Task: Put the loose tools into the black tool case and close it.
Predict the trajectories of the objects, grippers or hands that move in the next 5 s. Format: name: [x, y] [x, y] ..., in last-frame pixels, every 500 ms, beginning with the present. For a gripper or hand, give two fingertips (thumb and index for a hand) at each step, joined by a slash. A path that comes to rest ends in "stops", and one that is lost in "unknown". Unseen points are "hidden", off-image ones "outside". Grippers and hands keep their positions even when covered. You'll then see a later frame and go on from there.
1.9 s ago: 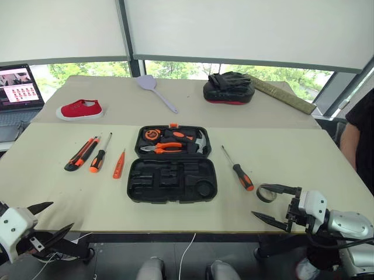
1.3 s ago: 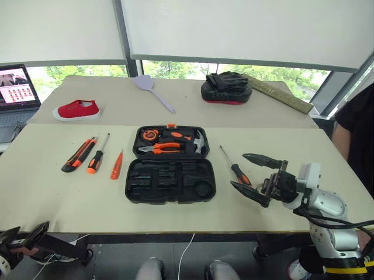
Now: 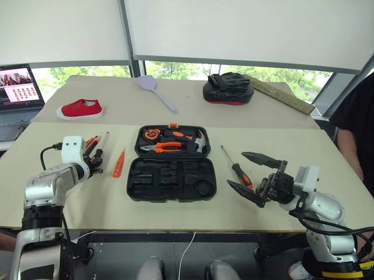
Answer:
small black and orange screwdriver: [99, 153] [133, 146] [163, 158] [168, 163] [168, 164] [168, 164] [168, 164] [168, 164] [168, 164] [168, 164] [162, 165]
large black and orange screwdriver: [238, 170] [238, 170] [238, 170] [238, 170] [238, 170] [238, 170] [238, 170] [238, 170] [238, 170] [236, 163] [194, 153]
orange and black utility knife: [82, 154] hidden [82, 154] [82, 154] [82, 154] [82, 154] [82, 154] [82, 154] [82, 154] [82, 154] [75, 155]
left gripper: [93, 160]/[102, 160] [128, 147]/[130, 153] [154, 156]/[154, 161] [159, 161]/[159, 165] [156, 153]/[157, 159] [167, 158]/[167, 163] [171, 164]/[171, 167] [128, 184]/[136, 208] [137, 177]/[143, 205] [144, 175]/[150, 204] [123, 173]/[137, 195]
right gripper: [241, 153]/[227, 180] [250, 150]/[236, 179] [252, 153]/[240, 181] [253, 156]/[241, 184] [252, 157]/[239, 185] [249, 161]/[238, 188] [255, 159]/[242, 185] [302, 190]/[279, 202] [258, 170]/[239, 182] [248, 168]/[238, 175] [203, 152]/[200, 160]

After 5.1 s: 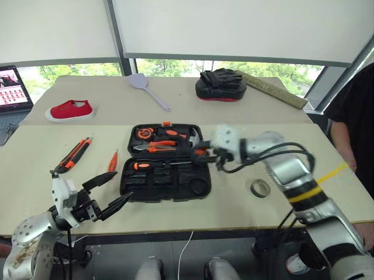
large black and orange screwdriver: [184, 151] [174, 170] [176, 168] [173, 169] stops
orange voltage tester pen: [111, 166] [111, 166] [111, 166] [111, 166] [111, 166] [111, 166] [111, 166] [111, 166] [111, 166] [102, 164] [157, 170]
left gripper: [117, 172]/[133, 192] [117, 172]/[133, 194] [117, 174]/[133, 195] [117, 175]/[132, 197] [115, 178]/[130, 198] [89, 188]/[108, 204] [35, 212]/[61, 214] [62, 190]/[83, 190] [107, 169]/[116, 169] [98, 169]/[105, 171] [146, 171]/[147, 176]
right gripper: [192, 148]/[191, 156] [184, 165]/[184, 171] [186, 164]/[186, 170] [180, 147]/[180, 158] [166, 157]/[167, 164] [176, 162]/[175, 172] [214, 157]/[210, 182] [215, 146]/[211, 176] [202, 139]/[200, 171] [207, 141]/[205, 172] [219, 149]/[214, 177]
human hand: [348, 229]/[361, 249] [346, 228]/[360, 249] [344, 230]/[360, 249] [341, 228]/[358, 247] [337, 226]/[355, 247] [337, 227]/[355, 248] [340, 228]/[356, 249] [344, 229]/[358, 250] [347, 230]/[360, 252] [346, 230]/[359, 251] outside

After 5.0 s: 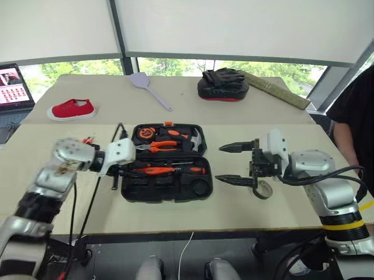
orange voltage tester pen: [157, 170] [152, 177] [149, 178] stops
orange and black utility knife: [73, 156] [73, 156] [73, 156] [73, 156] [73, 156] [72, 157] [70, 158] [70, 158] [70, 157] [76, 156] [150, 181]
left gripper: [146, 171]/[147, 176] [145, 173]/[145, 177] [146, 168]/[146, 172] [148, 169]/[147, 173] [147, 176]/[147, 178] [105, 180]/[116, 184] [48, 180]/[71, 184] [66, 161]/[78, 159] [68, 156]/[85, 159] [78, 156]/[85, 157] [142, 182]/[144, 190]
right gripper: [219, 149]/[214, 177] [219, 153]/[215, 180] [219, 155]/[215, 182] [220, 156]/[215, 184] [219, 155]/[214, 182] [220, 152]/[213, 179] [221, 148]/[212, 175] [219, 146]/[208, 174] [218, 147]/[207, 174] [221, 149]/[210, 177] [234, 159]/[227, 188]

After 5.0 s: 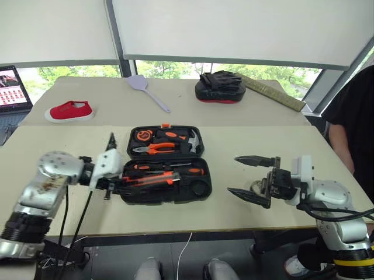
orange and black utility knife: [150, 181] [158, 189] [159, 192] [159, 193] [159, 194] [158, 195] stops
roll of black tape: [259, 189] [259, 189] [259, 189] [259, 189] [259, 189] [257, 189] [256, 190] [242, 189] [220, 187] [198, 185] [198, 189]
left gripper: [142, 182]/[144, 190] [151, 185]/[151, 194] [150, 178]/[157, 195] [161, 185]/[163, 191] [159, 186]/[161, 195] [151, 184]/[154, 204] [143, 182]/[147, 212] [144, 183]/[148, 216] [143, 185]/[147, 217] [143, 187]/[146, 219] [114, 174]/[122, 190]
right gripper: [234, 159]/[227, 188] [234, 170]/[229, 202] [234, 162]/[227, 193] [233, 162]/[225, 189] [244, 169]/[234, 194] [264, 177]/[252, 200] [284, 185]/[269, 206] [253, 185]/[244, 203] [224, 185]/[217, 198] [195, 186]/[191, 193] [210, 176]/[207, 184]

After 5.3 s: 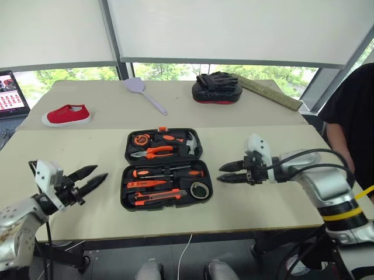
small black and orange screwdriver: [159, 171] [159, 171] [165, 179] [166, 181] [166, 181] [165, 180] [164, 178] [164, 183] hidden hidden hidden
large black and orange screwdriver: [172, 176] [172, 176] [178, 185] [179, 187] [179, 187] [178, 185] [178, 183] [178, 189] hidden hidden hidden
orange voltage tester pen: [147, 184] [147, 184] [152, 193] [153, 195] [152, 195] [151, 193] [151, 191] [151, 197] hidden hidden hidden
orange and black utility knife: [156, 197] [156, 199] [161, 209] [161, 212] [161, 211] [161, 209] [160, 205] [160, 213] hidden hidden hidden
roll of black tape: [199, 191] [199, 191] [205, 204] [206, 207] [206, 206] [206, 204] [205, 199] [206, 208] hidden hidden hidden
black tool case with orange latch: [164, 170] [164, 170] [170, 178] [171, 180] [170, 180] [170, 178] [169, 172] [168, 183] [171, 193] [170, 195] [164, 185]
left gripper: [98, 166]/[108, 173] [120, 165]/[122, 168] [132, 170]/[133, 173] [134, 167]/[134, 170] [134, 161]/[134, 165] [134, 157]/[134, 161] [133, 155]/[133, 159] [122, 165]/[123, 169] [112, 160]/[117, 165] [125, 163]/[128, 167] [124, 169]/[125, 171]
right gripper: [219, 170]/[216, 178] [203, 162]/[202, 165] [207, 169]/[207, 172] [206, 166]/[206, 169] [203, 160]/[203, 163] [202, 154]/[202, 158] [203, 150]/[203, 153] [213, 161]/[212, 164] [230, 191]/[229, 195] [216, 210]/[215, 213] [201, 192]/[201, 195]
human hand: outside [335, 233]/[349, 249] [337, 234]/[350, 250] [337, 232]/[351, 248] [337, 228]/[352, 245] [336, 228]/[351, 243] [334, 230]/[347, 246] [334, 228]/[348, 247] [339, 227]/[354, 242] [336, 226]/[350, 243] [333, 230]/[347, 248]

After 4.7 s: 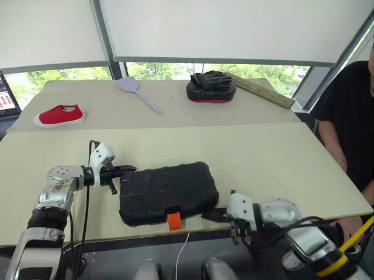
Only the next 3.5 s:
black tool case with orange latch: [168, 194] [161, 179] [160, 180] [159, 183] [159, 183] [159, 183] [157, 183] [152, 185]
left gripper: [136, 167]/[137, 169] [117, 170]/[117, 172] [165, 169]/[165, 172] [164, 173]/[164, 176] [163, 174]/[163, 177] [163, 174]/[163, 177] [162, 174]/[162, 177] [130, 175]/[139, 186]
right gripper: [202, 213]/[202, 216] [200, 178]/[200, 180] [201, 188]/[201, 191] [186, 199]/[186, 202] [185, 199]/[185, 201] [181, 198]/[181, 200] [171, 192]/[171, 195] [206, 176]/[202, 191]
human hand: [332, 225]/[346, 246] [334, 234]/[348, 250] [333, 232]/[346, 247] [335, 235]/[349, 249] [335, 234]/[349, 249] [335, 234]/[349, 249] [335, 233]/[348, 248] [335, 229]/[346, 242]

